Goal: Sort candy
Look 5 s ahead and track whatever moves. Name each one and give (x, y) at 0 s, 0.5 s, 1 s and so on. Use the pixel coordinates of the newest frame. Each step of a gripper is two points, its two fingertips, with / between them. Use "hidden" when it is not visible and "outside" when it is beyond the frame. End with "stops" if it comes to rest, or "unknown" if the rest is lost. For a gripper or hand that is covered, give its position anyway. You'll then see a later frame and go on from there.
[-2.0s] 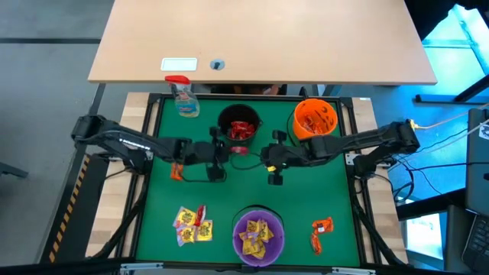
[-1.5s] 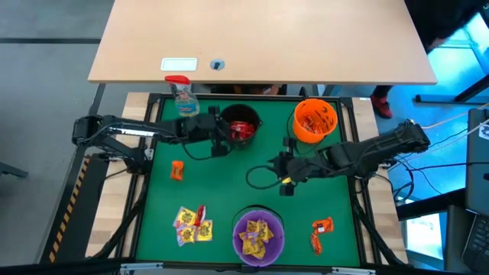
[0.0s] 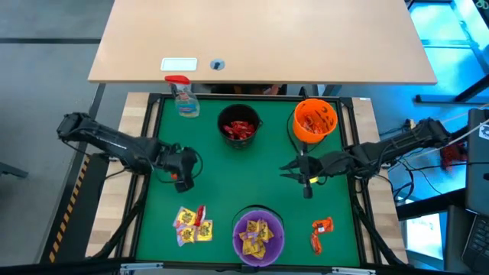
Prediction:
orange candy packet: (176, 170) hidden (177, 170) (189, 168) (215, 167) (243, 167) (242, 169) (242, 171) (242, 173) (244, 173) (266, 157)
robot's left gripper: (190, 167)/(193, 175) (175, 173)/(177, 181) (174, 172)/(176, 181) (181, 175)/(181, 176) (219, 173)/(219, 173) (242, 173)/(242, 173) (240, 176)/(240, 176) (240, 178)/(240, 178) (241, 179)/(241, 179) (243, 176)/(241, 180) (237, 156)/(235, 166)
robot's right gripper: (280, 175)/(280, 170) (281, 175)/(280, 170) (281, 175)/(280, 170) (281, 175)/(280, 170) (276, 176)/(276, 171) (261, 181)/(260, 166) (245, 177)/(245, 161) (244, 183)/(242, 168) (243, 179)/(241, 169) (242, 176)/(242, 172) (255, 156)/(255, 152)

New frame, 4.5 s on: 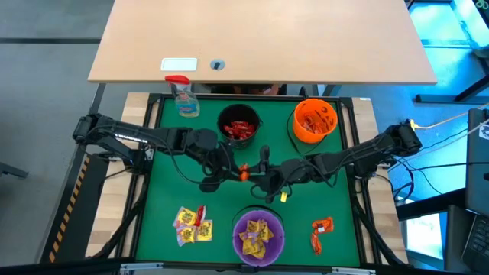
orange candy packet: (244, 173) (266, 157) (288, 141) (310, 125) stops
robot's left gripper: (243, 176)/(241, 180) (237, 156)/(235, 166) (229, 147)/(229, 157) (229, 152)/(230, 162) (228, 152)/(229, 162) (213, 172)/(211, 182) (203, 196)/(202, 205) (203, 204)/(203, 213) (199, 206)/(200, 215) (199, 204)/(202, 212) (203, 204)/(204, 208)
robot's right gripper: (242, 176)/(242, 172) (255, 156)/(255, 152) (299, 130)/(300, 126) (317, 126)/(319, 122) (319, 125)/(323, 118) (310, 128)/(312, 121) (300, 155)/(301, 147) (294, 192)/(295, 183) stops

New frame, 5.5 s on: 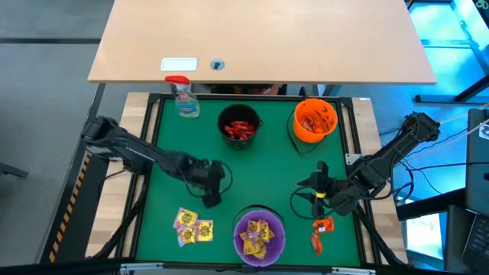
robot's left gripper: (219, 189)/(219, 189) (237, 125)/(237, 125) (237, 109)/(238, 111) (241, 112)/(244, 119) (234, 144)/(233, 154) (230, 172)/(229, 183) (230, 176)/(229, 187) (226, 184)/(225, 194) (226, 188)/(224, 198) stops
robot's right gripper: (296, 194)/(297, 185) (295, 191)/(297, 182) (295, 188)/(297, 180) (295, 190)/(297, 181) (302, 214)/(303, 205) (310, 229)/(311, 221) (318, 235)/(318, 226) (325, 238)/(325, 229) (327, 237)/(327, 222) (326, 228)/(327, 213) (327, 228)/(326, 212)

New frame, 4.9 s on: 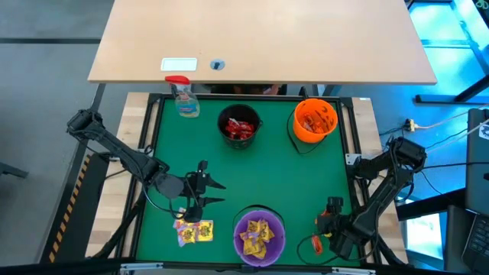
orange candy packet: (322, 218) (320, 216) (318, 214) (309, 195) (313, 160) (316, 127) (310, 113) (309, 108) (312, 117) (307, 120) (306, 121)
robot's right gripper: (327, 229)/(326, 213) (325, 225)/(324, 210) (323, 218)/(323, 213) (310, 197)/(310, 193) (313, 169)/(314, 165) (322, 122)/(325, 120) (309, 113)/(311, 111) (309, 109)/(312, 107) (318, 111)/(320, 109) (315, 117)/(323, 111) (323, 153)/(326, 148)

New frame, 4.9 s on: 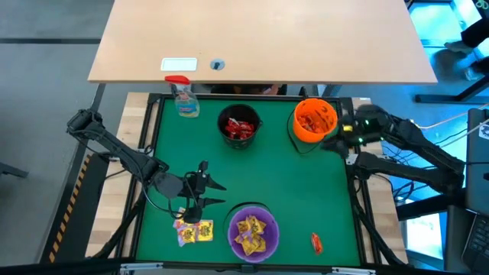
robot's right gripper: (319, 146)/(322, 141) (318, 167)/(319, 160) (314, 212)/(314, 203) (315, 235)/(316, 225) (311, 241)/(313, 232) (309, 246)/(311, 235) (309, 246)/(311, 235) (308, 243)/(310, 233) (312, 246)/(314, 235) (312, 248)/(317, 232) (315, 244)/(321, 229)

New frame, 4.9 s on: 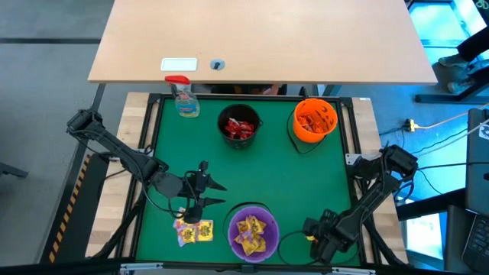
robot's right gripper: (315, 245)/(320, 230) (317, 241)/(323, 227) (319, 237)/(322, 229) (320, 235)/(322, 232) (318, 229)/(319, 226) (314, 230)/(316, 225) (312, 235)/(319, 220) (315, 231)/(324, 218) (318, 230)/(322, 224) (321, 221)/(323, 217) (313, 204)/(316, 200)

